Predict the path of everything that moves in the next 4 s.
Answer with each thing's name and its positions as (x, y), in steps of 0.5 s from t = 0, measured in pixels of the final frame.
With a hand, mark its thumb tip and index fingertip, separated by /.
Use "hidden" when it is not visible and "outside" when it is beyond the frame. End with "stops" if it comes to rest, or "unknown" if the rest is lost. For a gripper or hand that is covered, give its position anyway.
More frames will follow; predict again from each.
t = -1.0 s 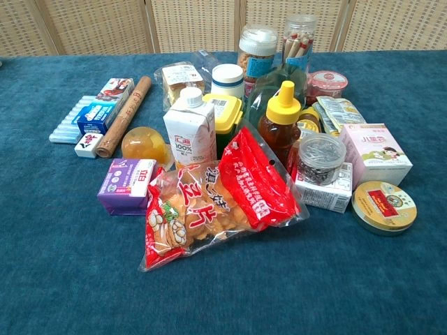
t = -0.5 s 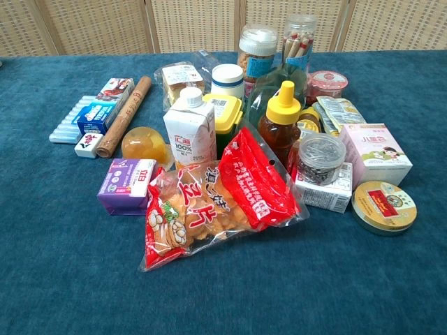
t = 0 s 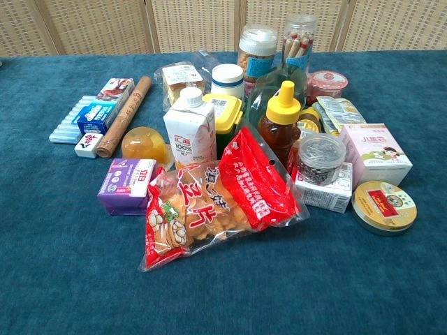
purple soap pack: (128, 186) (128, 186) (128, 186) (128, 186) (128, 186) (128, 186) (128, 186) (124, 193) (104, 156)
robot hand: outside (0, 194)/(61, 122) (48, 204)/(115, 136) (81, 204)/(139, 139) (94, 197)/(147, 134) (95, 206)/(152, 143) (101, 213)/(156, 154) (102, 218)/(145, 164) (82, 179)/(119, 124)

